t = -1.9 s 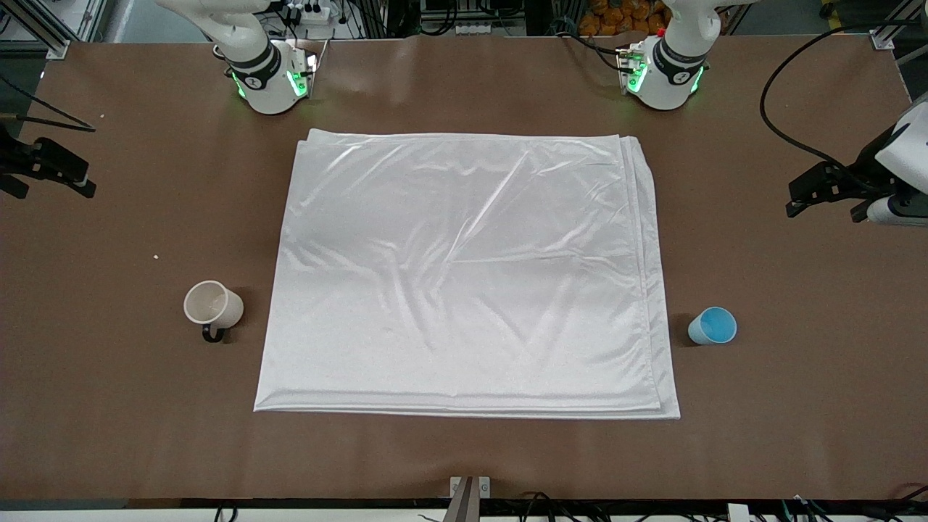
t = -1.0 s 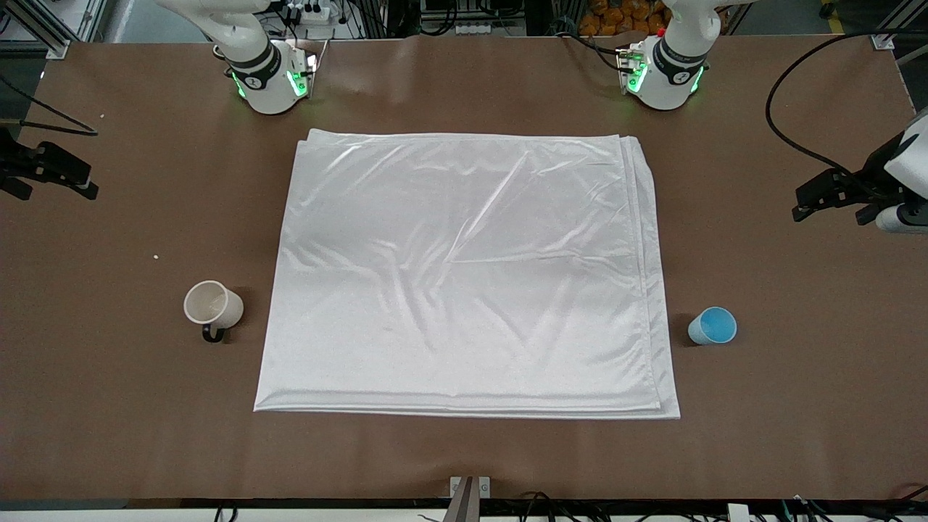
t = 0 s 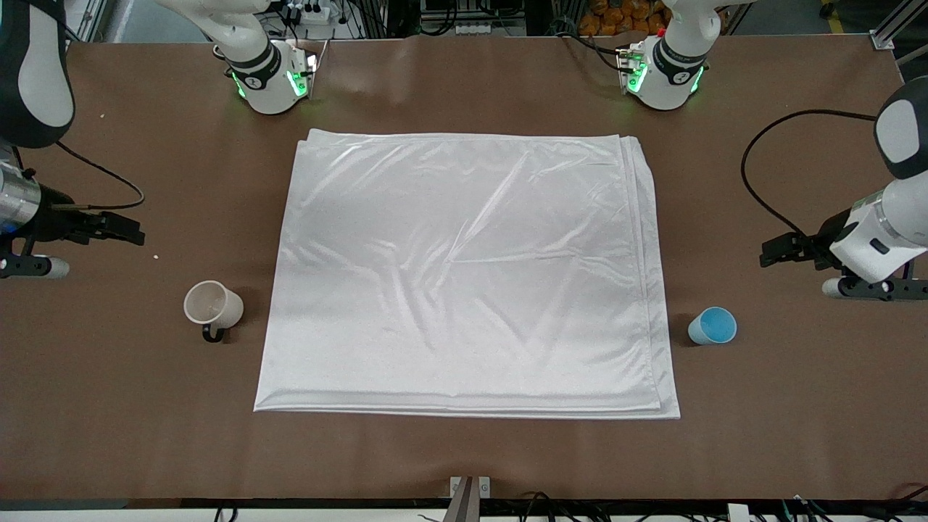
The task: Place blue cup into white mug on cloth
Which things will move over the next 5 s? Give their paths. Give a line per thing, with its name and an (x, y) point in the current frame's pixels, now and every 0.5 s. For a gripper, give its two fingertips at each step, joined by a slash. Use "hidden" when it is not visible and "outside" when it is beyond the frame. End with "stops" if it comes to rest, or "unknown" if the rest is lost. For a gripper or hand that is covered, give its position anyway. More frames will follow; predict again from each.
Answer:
white mug with black handle: (215, 307) (215, 307) (215, 307) (215, 307) (215, 307) (215, 307) (219, 304) (222, 301) (243, 296) (302, 287) (374, 276)
blue cup: (712, 326) (712, 326) (712, 326) (712, 326) (712, 326) (713, 327) (717, 329) (722, 331) (734, 324) (743, 309) (741, 296)
robot's left gripper: (764, 263)/(814, 265) (741, 291)/(787, 293) (732, 309)/(775, 309) (719, 320)/(759, 321) (713, 325)/(752, 325) (718, 328)/(737, 328) (724, 330)/(726, 330) (727, 333)/(729, 333) (746, 331)/(748, 331) (756, 314)/(758, 314) (755, 303)/(757, 303)
robot's right gripper: (90, 239)/(140, 239) (106, 266)/(153, 267) (151, 304)/(192, 304) (164, 315)/(205, 314) (181, 321)/(220, 319) (185, 327)/(223, 326) (197, 326)/(223, 325) (213, 326)/(220, 325) (231, 318)/(239, 318) (288, 313)/(296, 315) (362, 300)/(369, 303)

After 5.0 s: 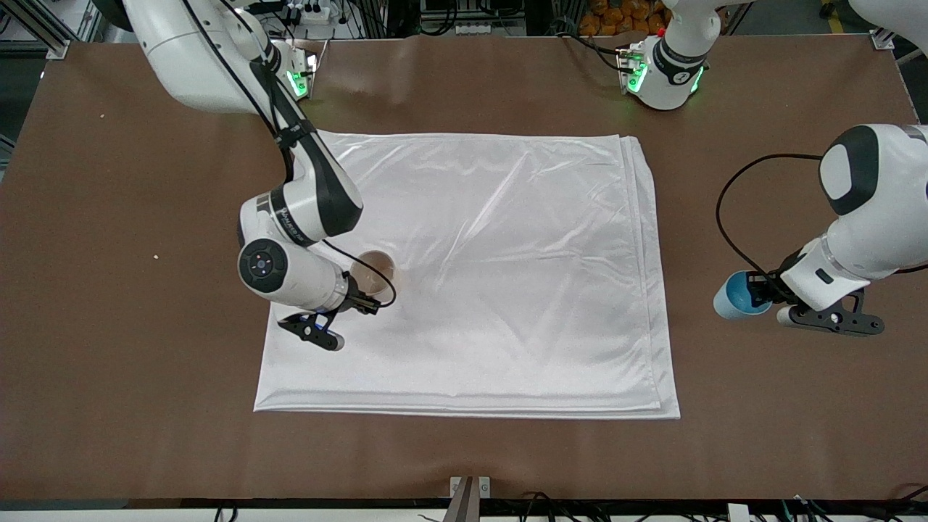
white mug with black handle: (374, 276) (426, 262) (452, 258) stops
blue cup: (741, 296) (716, 290) (699, 286) (669, 276) (612, 260) (547, 246) (486, 238) (457, 239) (454, 242) (455, 246) (456, 250)
robot's left gripper: (755, 303)/(757, 303) (731, 297)/(733, 297) (711, 293)/(713, 293) (688, 288)/(690, 288) (630, 267)/(633, 267) (549, 236)/(551, 236) (497, 236)/(499, 235) (467, 236)/(469, 236) (466, 240)/(468, 240) (459, 244)/(469, 244) (440, 254)/(481, 253)
robot's right gripper: (362, 300)/(369, 303) (411, 285)/(417, 289) (433, 279)/(439, 283) (433, 276)/(444, 284) (407, 280)/(437, 302) (352, 295)/(387, 312) (284, 295)/(323, 304) (215, 283)/(256, 284) (195, 262)/(238, 261) (172, 246)/(219, 246) (166, 244)/(213, 242)

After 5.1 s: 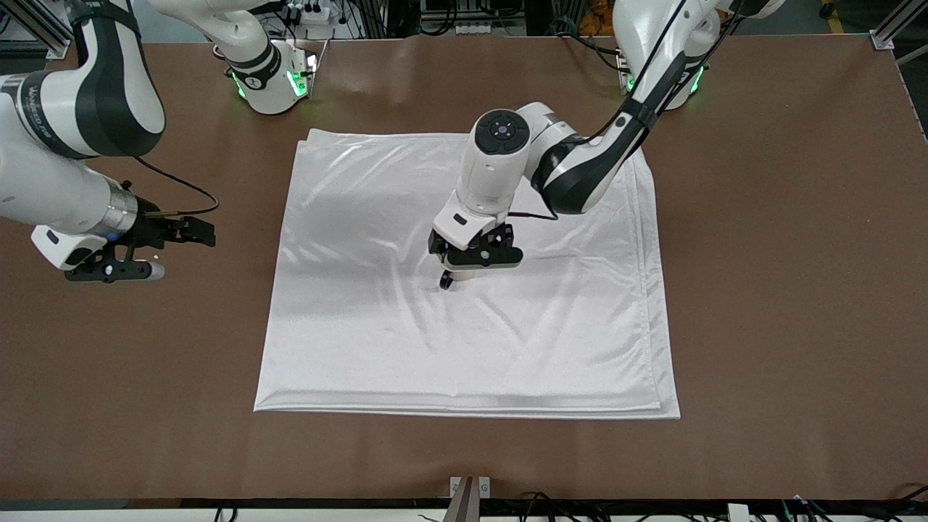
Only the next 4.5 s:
robot's left gripper: (443, 258)/(487, 256) (498, 263)/(548, 259) (574, 267)/(628, 257) (649, 278)/(698, 259) (697, 276)/(751, 263) (744, 255)/(804, 251) (758, 240)/(817, 236) (753, 221)/(812, 217) (759, 219)/(818, 215) (763, 217)/(822, 212)
robot's right gripper: (164, 243)/(211, 241) (144, 237)/(195, 234) (109, 237)/(165, 230) (96, 225)/(154, 218) (88, 223)/(144, 216) (74, 222)/(132, 215) (59, 223)/(118, 214) (58, 221)/(116, 216) stops

